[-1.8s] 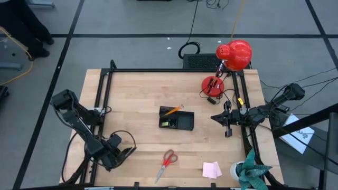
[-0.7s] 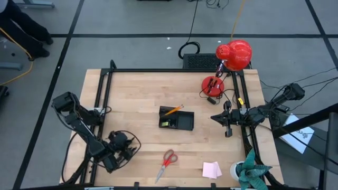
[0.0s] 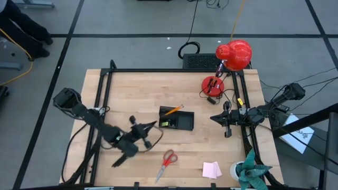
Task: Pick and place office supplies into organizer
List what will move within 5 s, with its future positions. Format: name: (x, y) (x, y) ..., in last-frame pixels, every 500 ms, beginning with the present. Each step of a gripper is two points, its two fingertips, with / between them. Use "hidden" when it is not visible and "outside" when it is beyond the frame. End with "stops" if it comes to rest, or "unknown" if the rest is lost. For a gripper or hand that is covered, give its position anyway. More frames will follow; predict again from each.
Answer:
black pen: (154, 126) (171, 103) (176, 109) (174, 110) (172, 110) (170, 111) stops
robot's left gripper: (154, 124)/(154, 124) (171, 102)/(172, 102) (176, 108)/(176, 109) (176, 110)/(177, 111) (177, 109)/(177, 109) (176, 106)/(177, 110) (151, 111)/(153, 117) (136, 151)/(137, 153) (132, 152)/(134, 157) stops

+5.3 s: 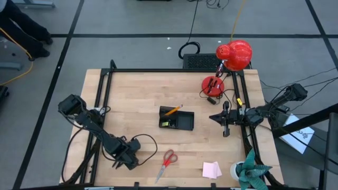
black pen: (126, 159) (130, 157) (151, 152) (175, 126) (175, 117) (174, 109) (172, 109) (171, 110) stops
black pen: (123, 158) (122, 157) (119, 153) (119, 153) (119, 153) (119, 153) (119, 153) (119, 153) (119, 153) (119, 153) hidden
black pen: (122, 157) (120, 156) (117, 151) (117, 151) (117, 151) (117, 151) (117, 151) (117, 151) (117, 151) (117, 151) hidden
robot's left gripper: (132, 153)/(134, 158) (134, 155)/(135, 156) (153, 153)/(153, 154) (173, 127)/(174, 128) (182, 111)/(182, 112) (175, 108)/(175, 108) (173, 109)/(173, 109) (174, 107)/(174, 108) (174, 104)/(174, 109) (155, 113)/(155, 118) (127, 141)/(127, 143)

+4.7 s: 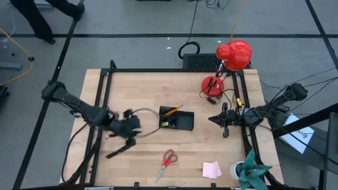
black pen: (119, 153) hidden hidden hidden hidden hidden (162, 136) (178, 120) (177, 112) (176, 108) (174, 109)
robot's left gripper: (143, 127)/(143, 131) (127, 145)/(128, 148) (124, 150)/(126, 154) (121, 149)/(123, 154) (127, 153)/(129, 157) (145, 155)/(145, 155) (160, 138)/(160, 139) (182, 116)/(182, 116) (179, 107)/(179, 108) (176, 111)/(176, 111) (176, 109)/(176, 111)

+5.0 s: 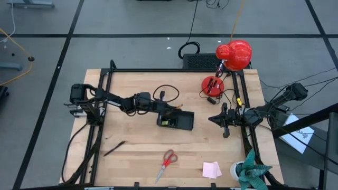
black pen: (115, 148) (115, 148) (115, 148) (115, 148) (115, 148) (115, 148) (115, 148) (115, 148) (115, 148) (119, 147) (129, 145)
robot's left gripper: (176, 109)/(176, 111) (176, 106)/(176, 108) (175, 109)/(175, 110) (174, 104)/(175, 107) (167, 106)/(167, 113) (126, 126)/(129, 132) (124, 141)/(127, 147) (117, 139)/(121, 146) (118, 140)/(121, 147) (119, 140)/(122, 146) (129, 145)/(129, 146)

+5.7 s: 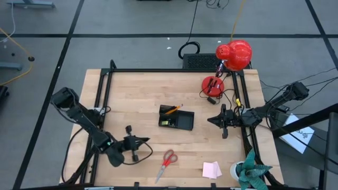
black pen: (144, 141) (155, 128) (167, 114) (172, 108) (173, 108) (172, 109) (171, 110) stops
robot's left gripper: (148, 139)/(148, 140) (166, 127)/(166, 128) (171, 111)/(171, 111) (174, 109)/(174, 110) (175, 107)/(175, 108) (176, 108)/(176, 109) (176, 109)/(176, 110) (174, 105)/(174, 111) (158, 130)/(158, 136) (166, 148)/(167, 154) (175, 153)/(174, 159)

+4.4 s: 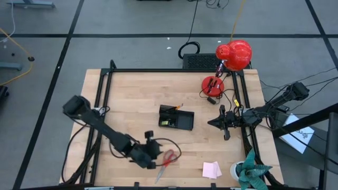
red-handled scissors: (167, 164) (167, 164) (166, 164) (166, 165) (165, 165) (165, 157) (168, 135) (170, 109) (172, 100) (173, 102) (172, 105)
robot's left gripper: (163, 145)/(164, 151) (173, 154)/(172, 159) (177, 149)/(175, 154) (177, 154)/(175, 159) (174, 152)/(173, 157) (175, 153)/(174, 154) (180, 133)/(180, 134) (177, 96)/(177, 96) (180, 91)/(181, 91) (182, 95)/(182, 96) (179, 99)/(179, 99)

